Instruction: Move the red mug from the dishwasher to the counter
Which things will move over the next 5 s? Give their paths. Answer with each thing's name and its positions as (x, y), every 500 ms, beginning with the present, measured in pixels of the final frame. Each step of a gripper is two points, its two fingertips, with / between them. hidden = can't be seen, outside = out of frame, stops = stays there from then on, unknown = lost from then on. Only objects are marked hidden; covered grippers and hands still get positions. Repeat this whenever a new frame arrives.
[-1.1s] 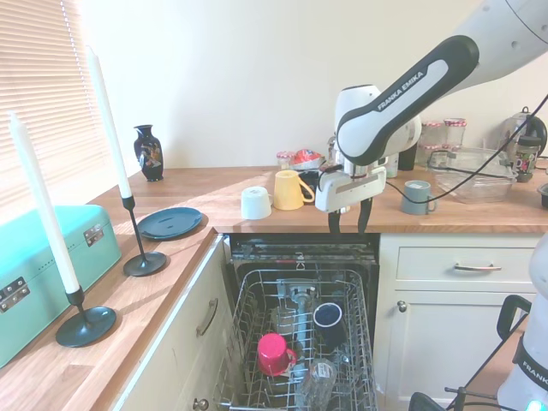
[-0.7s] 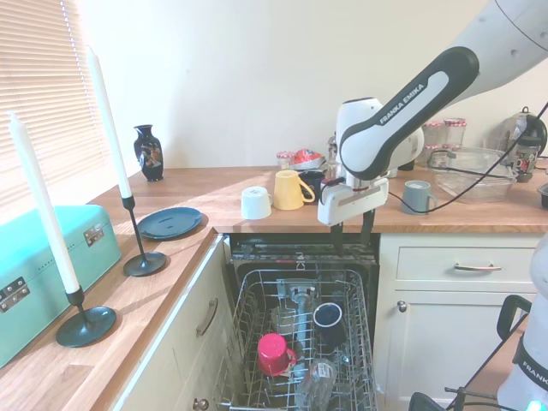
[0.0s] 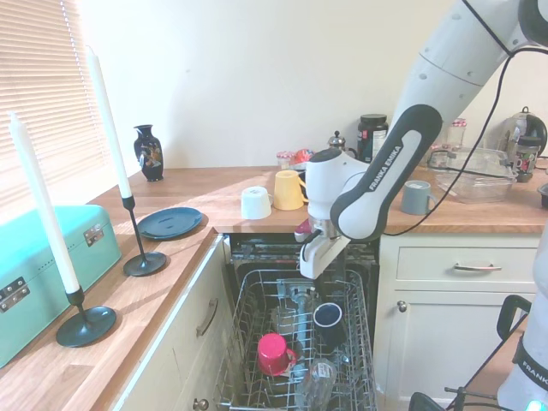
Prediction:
robot gripper: (323, 297)/(341, 282) (308, 326)/(320, 305) (300, 348)/(310, 324) (293, 362)/(301, 337) (284, 367)/(293, 343) (283, 368)/(290, 344) (283, 370)/(290, 347) (282, 372)/(289, 349) (282, 372)/(288, 351) (284, 369)/(288, 355) (285, 365)/(288, 358)

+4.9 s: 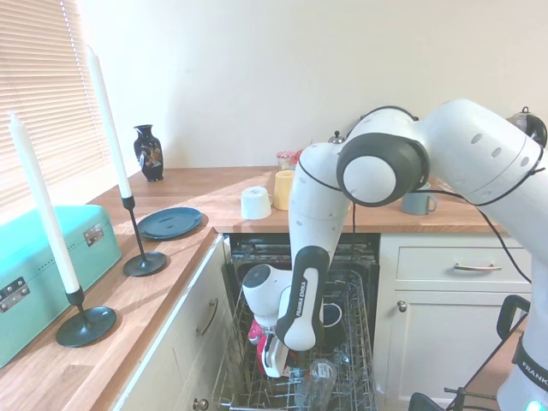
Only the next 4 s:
red mug: (273, 354) (271, 348) (272, 320) (275, 271) (289, 227) (312, 207) (320, 201) stops
robot gripper: (285, 366)/(288, 360) (284, 360)/(287, 353) (287, 332)/(289, 325) (291, 285)/(295, 279) (306, 245)/(311, 239) (327, 224)/(332, 219) (332, 218)/(337, 213) (328, 218)/(334, 214) (325, 218)/(331, 214)

